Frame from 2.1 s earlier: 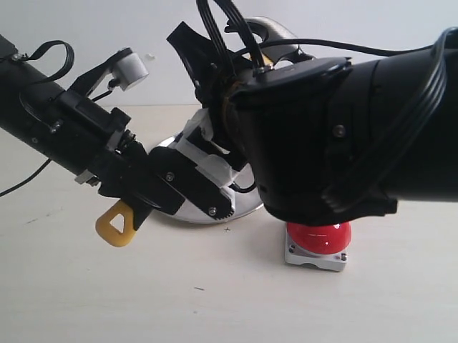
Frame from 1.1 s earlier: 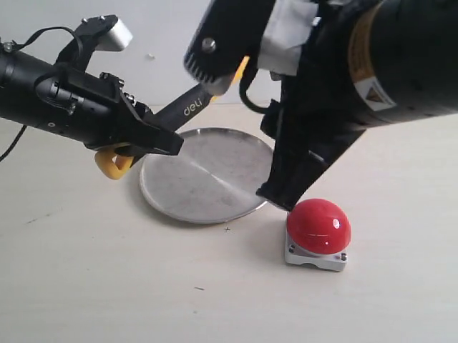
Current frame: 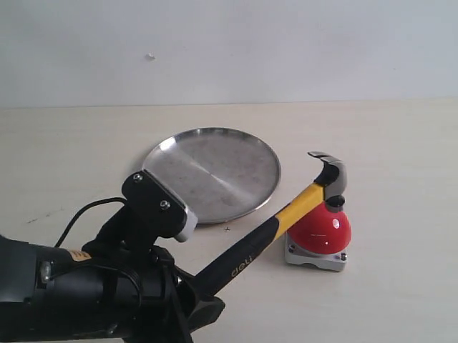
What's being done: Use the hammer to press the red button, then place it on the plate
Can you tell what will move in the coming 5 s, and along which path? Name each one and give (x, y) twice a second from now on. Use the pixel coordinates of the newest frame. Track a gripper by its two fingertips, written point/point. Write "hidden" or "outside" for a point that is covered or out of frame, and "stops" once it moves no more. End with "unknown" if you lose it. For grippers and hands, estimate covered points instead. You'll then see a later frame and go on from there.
yellow and black hammer: (245, 254) (228, 252) (231, 248) (241, 241) (255, 176) (245, 215) (220, 224) (197, 148) (175, 71) (189, 128) (207, 152)
red button on grey base: (318, 234) (318, 234) (318, 234) (318, 234) (318, 234) (332, 246) (342, 255) stops
robot's left gripper: (206, 291)/(221, 309) (193, 281)/(208, 297) (187, 283)/(202, 298) (206, 285)/(222, 301) (230, 199)/(249, 215) (215, 281)/(232, 294) (207, 220)/(225, 230) (199, 159)/(219, 163) (183, 125)/(198, 119) (192, 170)/(201, 162) (219, 184)/(228, 177)

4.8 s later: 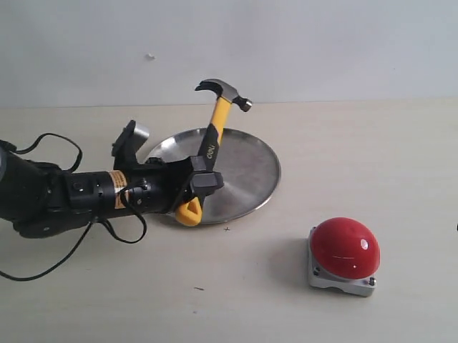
yellow and black hammer: (210, 149) (201, 156) (202, 157) (205, 156) (205, 162) (206, 169) stops
robot's left gripper: (213, 186)/(222, 179) (201, 193)/(211, 186) (198, 191)/(210, 185) (205, 191)/(216, 186) (206, 193)/(218, 188) (202, 196)/(223, 189) (186, 183)/(221, 175) (172, 146)/(190, 142) (156, 140)/(157, 140) (126, 140)/(126, 140) (73, 139)/(73, 139)

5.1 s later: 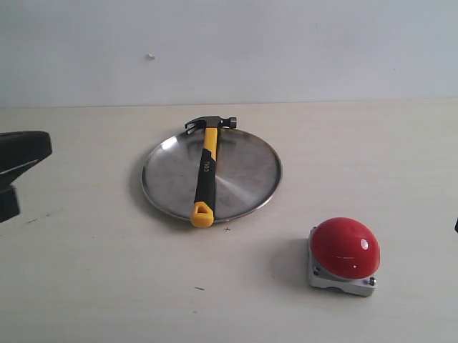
robot's left gripper: (47, 142)/(48, 142) outside outside outside outside outside stops
robot's right gripper: (457, 220)/(457, 220) (457, 220)/(457, 220) (457, 220)/(457, 220) (457, 220)/(457, 220) (457, 220)/(457, 220) (457, 220)/(457, 220) outside outside outside outside outside

